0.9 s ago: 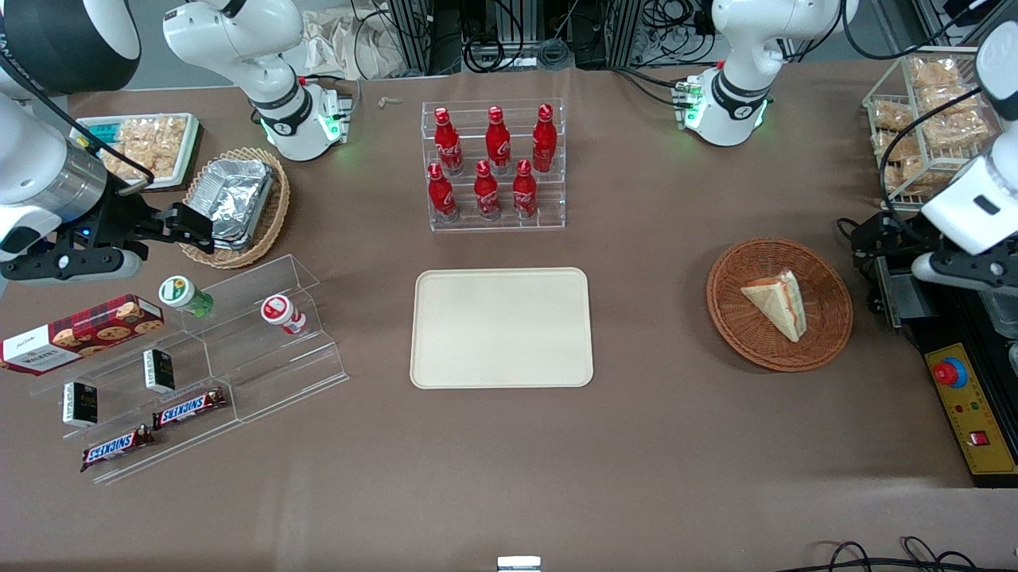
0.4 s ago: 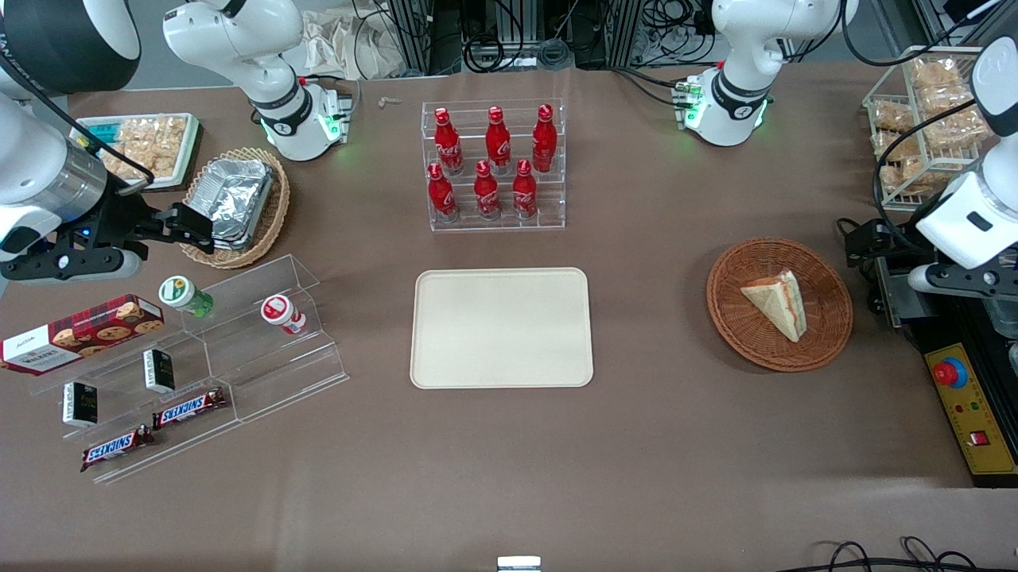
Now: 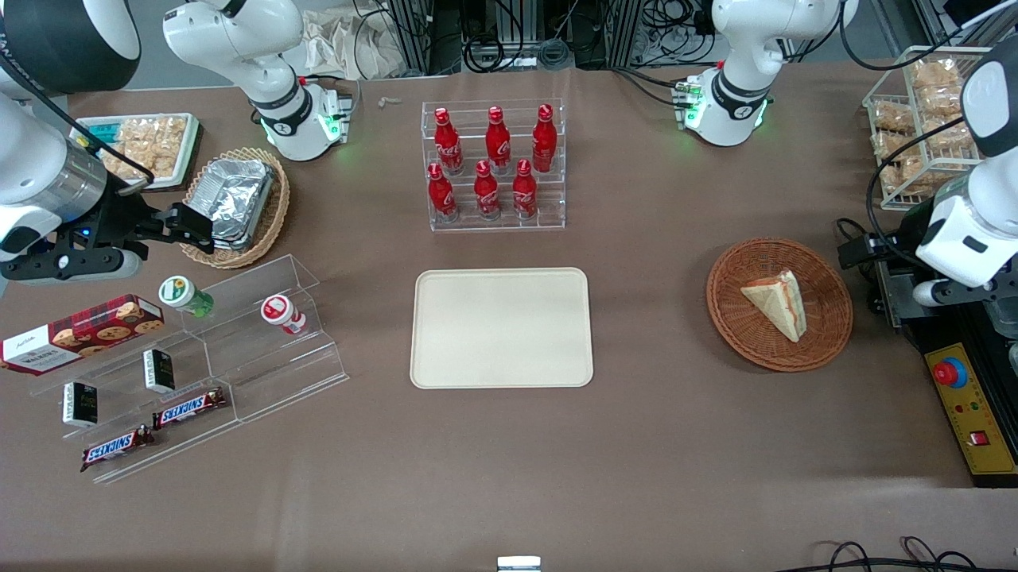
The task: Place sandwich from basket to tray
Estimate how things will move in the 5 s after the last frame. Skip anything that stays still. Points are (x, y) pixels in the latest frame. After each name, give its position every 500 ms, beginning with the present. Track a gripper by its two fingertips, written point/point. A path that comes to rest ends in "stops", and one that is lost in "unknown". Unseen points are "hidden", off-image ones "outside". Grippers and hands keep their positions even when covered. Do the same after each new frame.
triangular sandwich: (778, 304) (778, 304) (778, 304) (778, 304) (778, 304) (778, 304) (778, 304) (788, 304) (801, 304) (807, 304) (728, 308)
gripper: (843, 265)/(902, 256) (816, 281)/(857, 257) (797, 288)/(830, 259) (790, 293)/(825, 266) (765, 299)/(798, 271) (767, 299)/(801, 271) (769, 300)/(801, 273) (766, 299)/(786, 282) (778, 293)/(790, 282) (809, 288)/(818, 281) (742, 270)/(754, 265)

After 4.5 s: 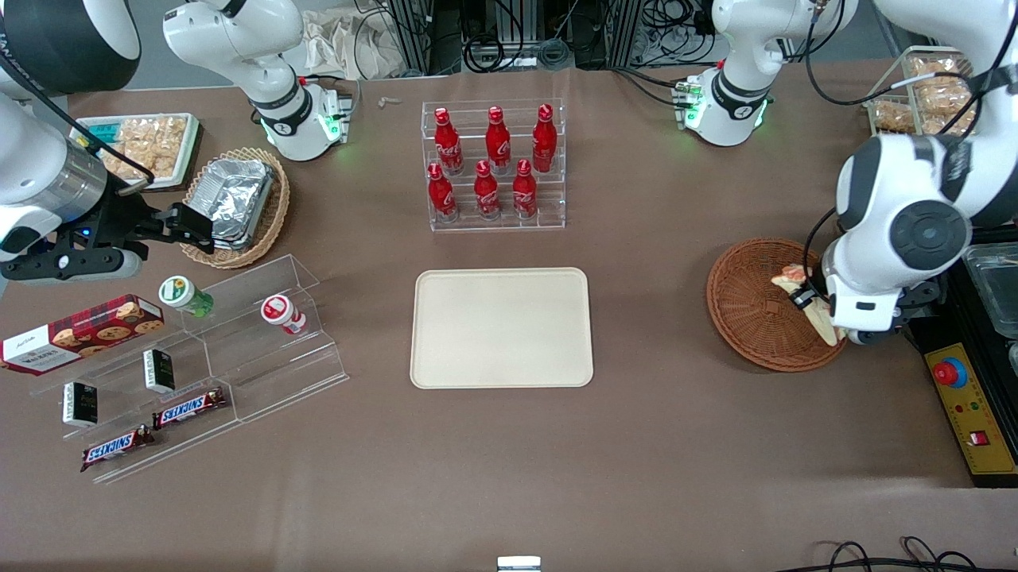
triangular sandwich: (813, 304) (734, 308) (656, 312) (579, 316) (574, 323) (569, 329) stops
gripper: (808, 289)/(818, 282) (753, 273)/(765, 267) (621, 270)/(632, 268) (571, 294)/(581, 293) (564, 312)/(573, 311) (563, 315)/(577, 314) (547, 320)/(589, 317) (573, 332)/(619, 324) (687, 330)/(741, 319) (813, 293)/(874, 294) unknown

